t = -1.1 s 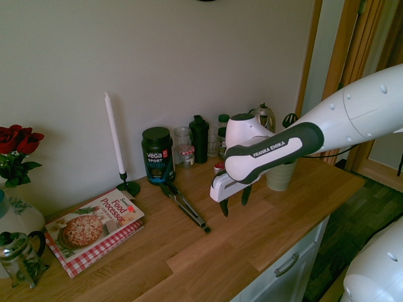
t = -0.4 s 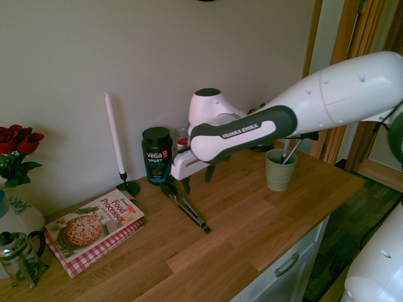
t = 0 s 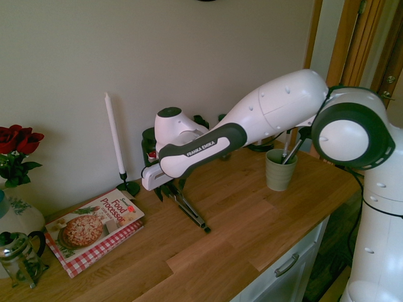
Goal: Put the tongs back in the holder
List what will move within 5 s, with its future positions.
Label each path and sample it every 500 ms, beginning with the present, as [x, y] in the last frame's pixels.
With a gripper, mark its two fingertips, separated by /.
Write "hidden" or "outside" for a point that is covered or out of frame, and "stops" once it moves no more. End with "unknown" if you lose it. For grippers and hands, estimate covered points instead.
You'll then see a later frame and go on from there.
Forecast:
metal tongs with black tips: [184, 206] [184, 206] [184, 206] [184, 207] [188, 198] [193, 184] [218, 152] [248, 115] [279, 105] [289, 126] [284, 147]
robot gripper: [162, 201]/[181, 191] [160, 206]/[178, 195] [165, 205]/[177, 197] [171, 203]/[177, 199] [177, 190]/[181, 188] [184, 172]/[187, 170] [211, 139]/[214, 136] [243, 101]/[246, 99] [275, 91]/[278, 89] [287, 110]/[290, 109] [282, 131]/[285, 130]

